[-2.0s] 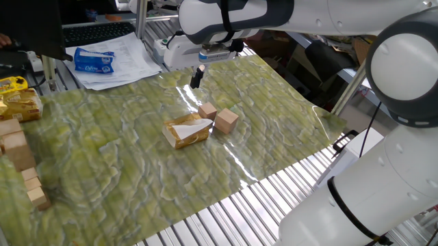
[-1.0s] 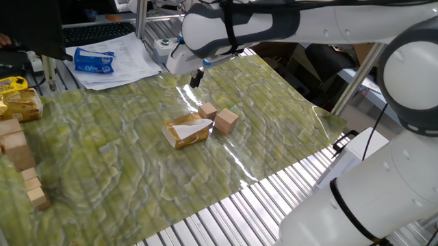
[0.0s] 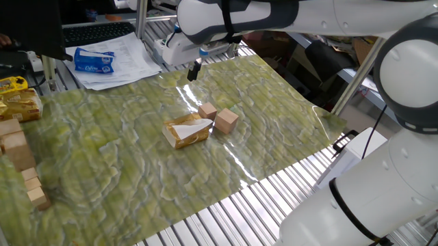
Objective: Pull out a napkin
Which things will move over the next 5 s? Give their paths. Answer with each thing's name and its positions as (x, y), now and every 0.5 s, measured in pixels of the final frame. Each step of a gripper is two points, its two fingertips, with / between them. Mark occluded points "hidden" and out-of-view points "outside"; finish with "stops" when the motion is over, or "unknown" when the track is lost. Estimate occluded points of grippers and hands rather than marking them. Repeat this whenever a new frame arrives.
gripper: (191, 79)/(191, 79) (192, 84)/(192, 84) (193, 86)/(193, 86) (193, 85)/(193, 85) (193, 86)/(193, 86) (194, 86)/(194, 86) (194, 86)/(194, 86) (194, 86)/(194, 86) (204, 82)/(182, 94) (199, 92)/(178, 105) (197, 107)/(177, 119)

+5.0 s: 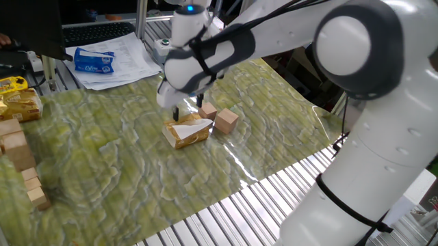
gripper: (197, 107)/(177, 120) (199, 115)/(181, 127) (199, 117)/(181, 129) (199, 118)/(181, 130) (198, 120)/(180, 133) (198, 121)/(180, 133) (198, 121)/(180, 133) (198, 121)/(180, 133) (198, 121)/(180, 133) (189, 126)/(189, 126) (191, 121)/(191, 121)

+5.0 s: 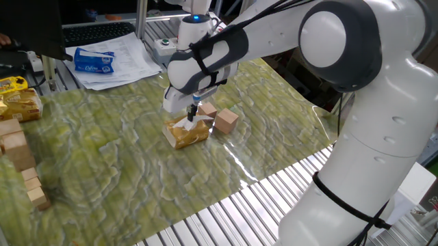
white paper napkin: (190, 124) (194, 117) (197, 109) (199, 103) (196, 104) (189, 107) (176, 111) (166, 114) (164, 125) (151, 157) (151, 157)
gripper: (191, 121)/(191, 121) (193, 112)/(193, 112) (196, 99)/(196, 99) (198, 89)/(198, 89) (195, 88)/(195, 88) (187, 91)/(187, 91) (173, 94)/(173, 94) (162, 94)/(162, 94) stops

